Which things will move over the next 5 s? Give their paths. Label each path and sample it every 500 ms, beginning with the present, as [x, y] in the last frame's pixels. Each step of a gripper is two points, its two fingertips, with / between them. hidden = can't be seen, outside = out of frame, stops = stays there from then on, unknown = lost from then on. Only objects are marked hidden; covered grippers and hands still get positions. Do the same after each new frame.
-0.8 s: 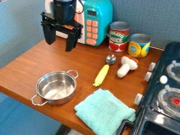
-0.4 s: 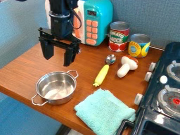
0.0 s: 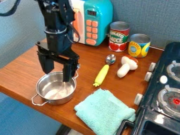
small steel pot: [56, 88] [56, 88] [56, 88] [55, 88] [56, 72] [61, 55] [66, 53] [70, 53] [73, 54] [74, 56] [75, 57]
black robot gripper: [48, 73]/[66, 81] [50, 85]/[67, 94] [55, 94]/[69, 102] [61, 98]/[69, 103] [67, 81]/[70, 84] [71, 64]/[74, 67] [74, 62]/[77, 64] [79, 61]/[81, 63] [82, 60]/[87, 64] [79, 61]/[92, 67] [63, 59]/[79, 67]

